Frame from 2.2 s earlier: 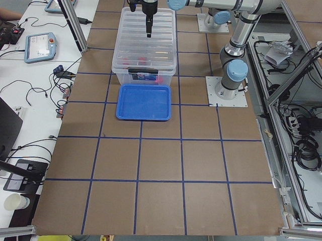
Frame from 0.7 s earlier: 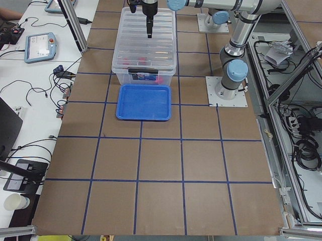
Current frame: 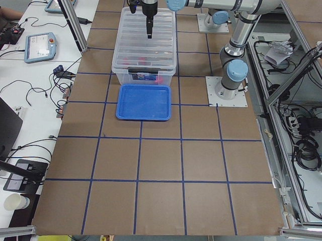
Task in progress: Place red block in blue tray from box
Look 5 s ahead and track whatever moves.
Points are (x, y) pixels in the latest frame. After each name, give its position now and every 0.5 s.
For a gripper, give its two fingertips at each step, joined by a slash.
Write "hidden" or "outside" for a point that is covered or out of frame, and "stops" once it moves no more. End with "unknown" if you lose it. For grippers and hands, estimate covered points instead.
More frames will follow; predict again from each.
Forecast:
clear plastic box lid: (146, 38) (146, 35) (146, 32) (147, 29) (147, 27) (147, 25) (147, 23) (147, 22) stops
robot's right gripper: (149, 13)/(149, 6) (149, 12)/(149, 6) (149, 9)/(150, 2) (149, 6)/outside (149, 4)/outside (149, 2)/outside outside outside outside outside outside

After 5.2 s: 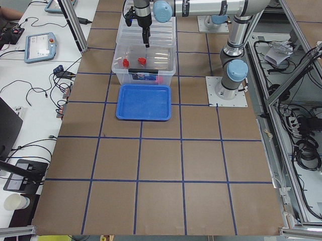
robot's left gripper: (148, 48)/(149, 38) (145, 60)/(146, 50) (145, 65)/(146, 56) (145, 67)/(146, 58) (145, 71)/(145, 61) (147, 74)/(145, 65) (150, 76)/(147, 67) (150, 76)/(147, 67) (150, 77)/(148, 69) (148, 75)/(147, 71) (143, 67)/(141, 63)

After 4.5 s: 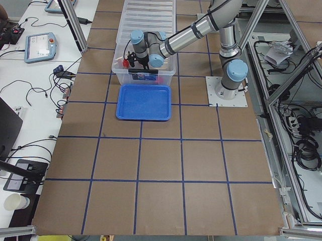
red block: hidden (141, 67) (136, 57) (136, 67) (137, 87) (138, 101) (140, 103) (142, 104) stops
robot's left gripper: (148, 75)/(147, 71) (143, 66)/(141, 63) (139, 56)/(138, 53) (135, 73)/(136, 69) (135, 96)/(136, 92) (141, 106)/(142, 101) (142, 107)/(143, 99) (137, 95)/(139, 83) (138, 59)/(138, 49) (147, 43)/(147, 34) (150, 42)/(150, 32)

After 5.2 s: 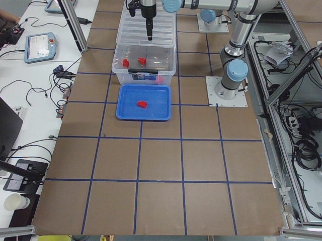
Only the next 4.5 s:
clear plastic box lid: (147, 21) (147, 21) (147, 23) (147, 26) (147, 30) (146, 33) (146, 34) (146, 36) stops
robot's right gripper: outside outside outside (156, 0)/outside (155, 5)/outside (156, 8)/(155, 2) (156, 9)/(155, 3) outside outside outside

